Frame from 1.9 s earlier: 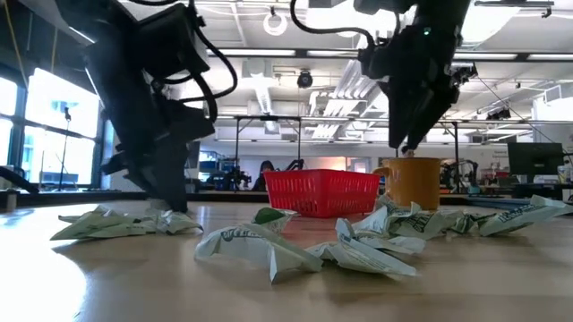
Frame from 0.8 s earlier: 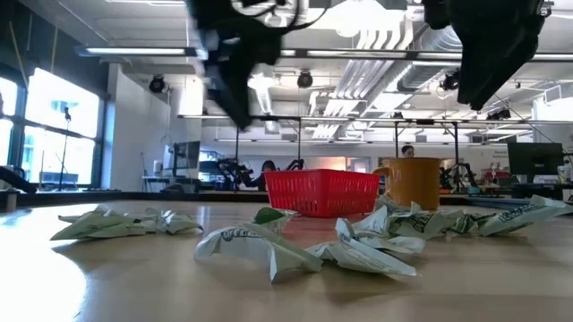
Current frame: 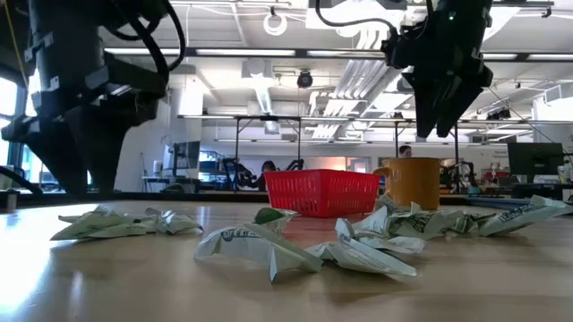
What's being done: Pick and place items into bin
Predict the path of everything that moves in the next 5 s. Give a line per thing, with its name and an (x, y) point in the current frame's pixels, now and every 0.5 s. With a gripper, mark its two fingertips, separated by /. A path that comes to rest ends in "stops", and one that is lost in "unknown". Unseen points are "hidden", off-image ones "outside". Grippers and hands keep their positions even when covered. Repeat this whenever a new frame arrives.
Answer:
crumpled paper scrap: (88, 216) (75, 208) (224, 126) (304, 154) hidden hidden hidden hidden hidden hidden hidden
printed paper scrap: (526, 216) (526, 216) (526, 216) (526, 216) (526, 216) (518, 213) (509, 210) (411, 151) (337, 144) hidden hidden
long crumpled paper scrap: (495, 222) (495, 222) (495, 222) (495, 222) (495, 222) (494, 215) (493, 207) (489, 214) (495, 223) stops
small crumpled paper scrap: (154, 220) (154, 220) (154, 220) (154, 220) (154, 220) (154, 220) (154, 220) (154, 220) (154, 220) (163, 213) (208, 180)
crumpled printed paper scrap: (460, 224) (460, 224) (460, 224) (460, 224) (460, 224) (458, 224) (455, 224) (447, 221) stops
robot's left gripper: (81, 203)/(111, 194) (91, 230)/(104, 228) (243, 120)/(245, 119) (312, 164)/(317, 159) (289, 137)/(299, 121) (244, 120)/(248, 112) (232, 124)/(237, 119) (188, 140)/(189, 140) (133, 167)/(132, 158) (177, 172)/(146, 171) (183, 223)/(152, 231)
robot's right gripper: (423, 137)/(439, 137) (435, 138)/(450, 135) (471, 132)/(487, 125) (507, 124)/(517, 123) outside/(561, 186) outside/(532, 221) (538, 217)/(522, 219) (417, 132)/(417, 132) (344, 148)/(348, 152) (371, 139)/(372, 153) (433, 150)/(426, 154)

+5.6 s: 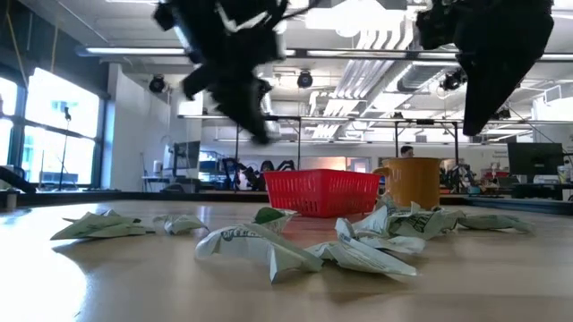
long crumpled paper scrap: (495, 223) (495, 223) (495, 223) (487, 221) (412, 163) (340, 163) hidden hidden hidden hidden hidden
small crumpled paper scrap: (109, 218) (109, 218) (109, 218) (109, 218) (109, 218) (109, 218) (109, 218) (113, 219) (131, 218) (159, 206) (216, 166)
folded paper scrap: (100, 227) (100, 227) (100, 227) (100, 227) (100, 227) (100, 227) (100, 227) (115, 228) stops
robot's left gripper: (273, 143)/(272, 143) (312, 151)/(311, 150) (234, 134)/(229, 128) (116, 186)/(112, 183) (89, 153)/(81, 138) (64, 165)/(57, 145) (131, 153)/(98, 147) (116, 219)/(68, 228) (139, 202)/(102, 212) (126, 226)/(87, 230) (162, 216)/(156, 218)
robot's right gripper: (467, 134)/(471, 131) (511, 145)/(498, 153) (507, 221)/(492, 221) (489, 228)/(486, 228) (397, 148)/(397, 148) (323, 147)/(328, 150) (348, 126)/(351, 137) (396, 130)/(399, 141) (395, 136)/(401, 143) (390, 140)/(397, 145) (406, 143)/(410, 145)

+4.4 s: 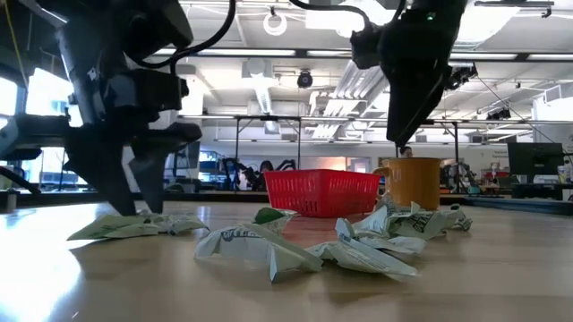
small crumpled paper scrap: (144, 216) (201, 177) (278, 133) hidden hidden hidden hidden hidden hidden hidden hidden
robot's left gripper: (152, 219)/(120, 227) (128, 229)/(123, 229) (306, 100)/(305, 100) (312, 147)/(311, 146) (195, 158)/(191, 145) (193, 171)/(148, 174) (198, 228)/(155, 237) (248, 160)/(243, 161) (305, 151)/(307, 148) (268, 127)/(264, 108) (180, 146)/(177, 136)
robot's right gripper: (391, 139)/(398, 145) (390, 142)/(397, 146) (440, 119)/(451, 119) (445, 116)/(454, 117) (431, 119)/(438, 120) (411, 113)/(411, 120) (409, 112)/(414, 121) (425, 122)/(426, 122) (484, 160)/(479, 158) (437, 194)/(441, 193) (411, 210)/(412, 215)

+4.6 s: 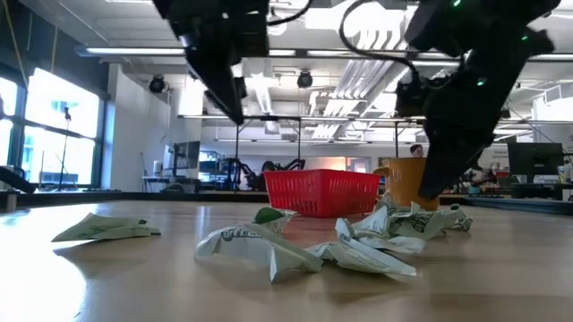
crumpled paper scrap: (393, 208) (380, 202) (367, 196) (364, 205) (364, 205) (364, 205) (364, 205) (376, 200) (384, 179) (334, 167) hidden
robot's left gripper: (241, 126)/(235, 111) (165, 150)/(163, 140) (123, 155)/(120, 146) (109, 146)/(104, 134) (117, 144)/(113, 136) (113, 146)/(109, 139) (109, 147)/(105, 141) (109, 148)/(104, 142) (115, 146)/(109, 141) (113, 144)/(106, 135) (110, 186)/(120, 170)
robot's right gripper: (421, 196)/(426, 198) (411, 220)/(411, 223) (384, 170)/(385, 170) (349, 146)/(350, 146) (388, 163)/(381, 163) (364, 196)/(369, 191) (361, 202)/(365, 199) (363, 202)/(364, 202) (368, 146)/(368, 146) (318, 142)/(320, 144) (333, 120)/(353, 140)

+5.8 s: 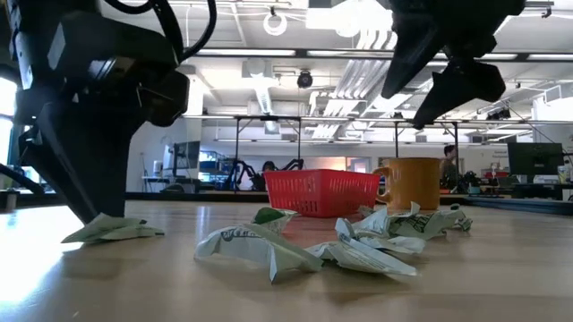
folded paper scrap: (112, 229) (127, 230) (121, 224) (101, 229) (101, 229) (102, 228) (160, 179) (244, 147) (318, 142) hidden hidden
robot's left gripper: (105, 247)/(120, 240) (143, 215)/(164, 198) (126, 229)/(147, 218) (103, 156)/(104, 148) (60, 236)/(66, 236) (93, 233)/(101, 236) (146, 231)/(147, 232) (301, 117)/(304, 116) (314, 166)/(325, 159) (257, 138)/(268, 130) (156, 164)/(165, 155)
robot's right gripper: (387, 96)/(414, 124) (404, 83)/(430, 118) (405, 88)/(431, 119) (410, 93)/(435, 122) (412, 96)/(437, 124) (413, 96)/(439, 125) (419, 99)/(444, 127) (554, 145)/(550, 144) outside (488, 162)/(474, 161) (452, 175)/(481, 189)

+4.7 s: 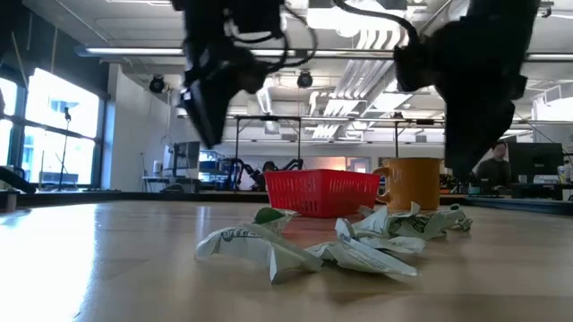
crumpled printed paper scrap: (456, 219) (456, 219) (457, 218) (412, 158) hidden hidden hidden hidden hidden hidden hidden
green and white paper scrap: (273, 221) (273, 221) (273, 221) (273, 221) (273, 221) (273, 221) (273, 221) (280, 222) (288, 223) (286, 224) hidden
robot's left gripper: (211, 150)/(221, 144) (139, 166)/(148, 156) (141, 162)/(150, 151) (158, 157)/(167, 145) (195, 153)/(207, 136) (217, 174)/(230, 149) (249, 157)/(271, 127) (262, 219)/(297, 206) (275, 227)/(320, 209) (265, 248)/(285, 245) (318, 127)/(322, 125)
robot's right gripper: (453, 168)/(459, 178) (447, 205)/(483, 213) (464, 228)/(470, 229) (371, 139)/(373, 140) (326, 136)/(338, 147) (389, 116)/(419, 126) (553, 174)/outside (544, 149)/(558, 147) (531, 142)/(541, 141) (519, 140)/(530, 139) (502, 137)/(517, 137)

